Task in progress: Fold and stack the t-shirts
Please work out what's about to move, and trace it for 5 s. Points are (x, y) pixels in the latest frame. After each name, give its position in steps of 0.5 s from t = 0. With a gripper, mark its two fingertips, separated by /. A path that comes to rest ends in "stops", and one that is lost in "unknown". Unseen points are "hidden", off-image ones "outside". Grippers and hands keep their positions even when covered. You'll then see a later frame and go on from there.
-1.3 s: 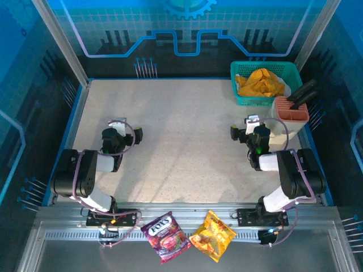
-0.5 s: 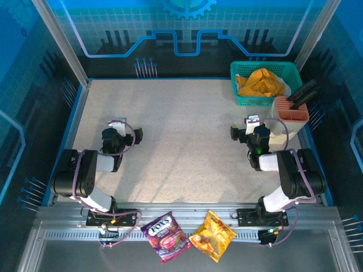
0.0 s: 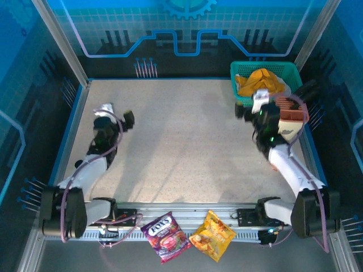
orange t-shirt: (260, 84) (260, 84) (260, 84) (260, 84) (259, 83) (254, 67) (221, 92) (179, 141) stops
robot's left gripper: (108, 115)/(128, 112) (110, 109)/(130, 103) (114, 111)/(134, 106) (117, 112)/(137, 108) (123, 112)/(143, 109) (123, 105)/(144, 103) (119, 105)/(141, 104) (122, 123)/(143, 122) (145, 140)/(163, 137) (158, 142)/(174, 141) (163, 139)/(165, 139)
robot's right gripper: (241, 102)/(263, 101) (243, 66)/(262, 66) (237, 88)/(253, 88) (241, 90)/(252, 92) (247, 89)/(248, 89) (262, 50)/(263, 50) (216, 58)/(217, 57) (177, 145)/(192, 142) (187, 134)/(205, 132) (207, 140)/(217, 141) (203, 140)/(206, 141)

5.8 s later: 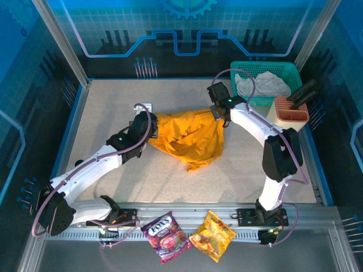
orange t-shirt: (189, 137) (187, 136) (185, 135) (185, 135) (185, 135) (185, 135) (185, 135) (180, 133) (169, 129) stops
robot's left gripper: (146, 120)/(148, 120) (121, 115)/(125, 114) (144, 118)/(161, 119) (175, 118)/(184, 124) (174, 122)/(183, 132) (175, 118)/(182, 126) (176, 121)/(181, 127) (158, 105)/(158, 105) (110, 108)/(111, 108) (104, 116)/(123, 113) (134, 122)/(152, 120)
robot's right gripper: (225, 110)/(225, 110) (221, 101)/(225, 100) (216, 117)/(230, 114) (218, 141)/(231, 139) (223, 146)/(236, 146) (224, 146)/(235, 146) (222, 146)/(233, 146) (212, 144)/(222, 144) (191, 119)/(200, 118) (188, 106)/(197, 104) (195, 109)/(200, 108)

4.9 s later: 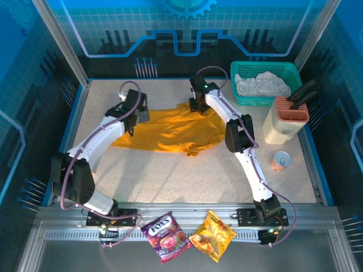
orange t-shirt: (167, 129) (173, 131) (179, 133) (184, 134) (180, 139) (176, 143) (176, 143) (176, 143) (178, 143) stops
robot's left gripper: (121, 116)/(140, 113) (162, 140)/(176, 141) (170, 152)/(184, 153) (171, 160)/(185, 163) (168, 163)/(183, 166) (145, 147)/(166, 149) (127, 135)/(146, 132) (140, 125)/(154, 124) (143, 109)/(146, 108) (131, 112)/(143, 109) (110, 136)/(118, 130)
robot's right gripper: (194, 109)/(200, 108) (196, 109)/(196, 109) (195, 99)/(195, 99) (197, 87)/(197, 87) (186, 89)/(186, 89) (190, 110)/(198, 109) (208, 112)/(217, 112) (211, 141)/(219, 142) (218, 143)/(226, 145) (222, 142)/(230, 144) (221, 138)/(229, 140)

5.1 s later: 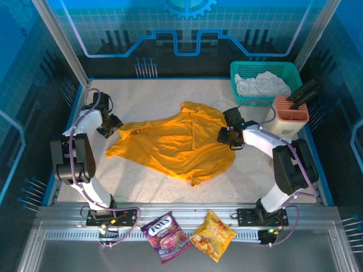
orange t-shirt: (179, 143) (179, 143) (178, 141) (172, 136) (172, 138) (172, 138) (177, 137) (192, 137) stops
robot's left gripper: (111, 134)/(119, 128) (116, 133)/(122, 128) (117, 120)/(117, 119) (119, 89)/(130, 82) (110, 108)/(127, 100) (110, 146)/(126, 137) (109, 145)/(125, 137) (121, 137)/(136, 132) (132, 118)/(140, 116) (138, 123)/(141, 123) (138, 123)/(141, 123)
robot's right gripper: (221, 138)/(229, 141) (222, 140)/(230, 142) (223, 141)/(229, 142) (225, 142)/(231, 143) (218, 142)/(226, 144) (207, 155)/(216, 155) (221, 150)/(221, 150) (235, 143)/(247, 141) (175, 153)/(184, 149) (157, 173)/(163, 163) (154, 172)/(156, 165)

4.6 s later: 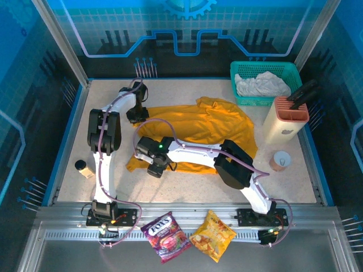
orange t-shirt: (192, 137) (191, 137) (190, 136) (189, 135) (190, 135) (191, 135) (191, 134) (190, 134) (188, 135) (185, 136) (182, 138)
robot's left gripper: (138, 123)/(141, 123) (138, 123)/(141, 123) (136, 116)/(136, 116) (128, 110)/(132, 110) (132, 107)/(147, 110) (111, 116)/(132, 114) (108, 131)/(128, 126) (108, 131)/(129, 126) (100, 130)/(122, 123) (94, 130)/(116, 122) (96, 132)/(116, 126)
robot's right gripper: (156, 172)/(161, 162) (154, 170)/(155, 168) (161, 173)/(161, 173) (183, 167)/(183, 166) (199, 148)/(201, 147) (186, 161)/(193, 154) (172, 173)/(176, 168) (173, 173)/(173, 173) (144, 170)/(144, 170) (125, 181)/(125, 181) (117, 179)/(126, 176)

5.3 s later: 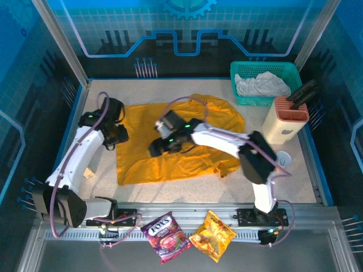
orange t-shirt: (180, 139) (180, 139) (179, 137) (178, 135) (178, 134) stops
robot's left gripper: (115, 141)/(122, 138) (130, 161)/(135, 159) (129, 154)/(132, 152) (125, 152)/(129, 150) (124, 152)/(127, 150) (124, 152)/(127, 151) (124, 152)/(127, 151) stops
robot's right gripper: (151, 156)/(163, 153) (216, 161)/(231, 161) (237, 160)/(248, 163) (241, 161)/(241, 161) (245, 133)/(245, 133) (226, 122)/(226, 122) (219, 118)/(230, 119) (232, 147)/(248, 151) (231, 149)/(241, 154) (233, 148)/(233, 148) (232, 139)/(232, 140)

